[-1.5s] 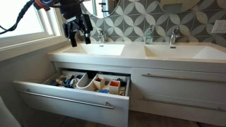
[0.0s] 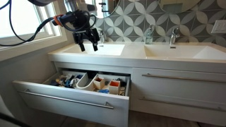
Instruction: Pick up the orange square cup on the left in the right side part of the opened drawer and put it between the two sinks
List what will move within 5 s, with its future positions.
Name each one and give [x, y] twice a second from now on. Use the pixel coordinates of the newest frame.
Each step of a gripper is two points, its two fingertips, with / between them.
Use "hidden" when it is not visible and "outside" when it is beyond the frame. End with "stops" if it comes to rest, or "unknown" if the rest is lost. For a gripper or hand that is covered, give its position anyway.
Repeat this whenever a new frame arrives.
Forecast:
gripper: [96, 51]/[84, 51] [100, 62]/[90, 60] [99, 68]/[90, 66] [101, 69]/[92, 66] [102, 78]/[93, 76] [106, 82]/[98, 79] [107, 81]/[101, 79] [104, 80]/[102, 80] [103, 81]/[102, 81] [103, 80]/[103, 80] [103, 77]/[103, 77]

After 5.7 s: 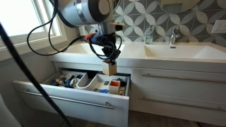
orange square cup: [109, 68] [112, 66] [126, 51] [130, 43] [134, 43] [136, 43] [135, 42] [134, 43] [134, 46] [133, 47] [133, 48]
gripper: [114, 65]/[113, 64] [116, 63]/[116, 63] [130, 48]/[130, 48] [134, 40]/[134, 40] [139, 41]/[138, 41] [139, 41]/[139, 40] [137, 39]/[137, 39] [136, 40]/[136, 40] [135, 43]/[135, 43] [135, 42]/[134, 40] [135, 25]/[129, 24]

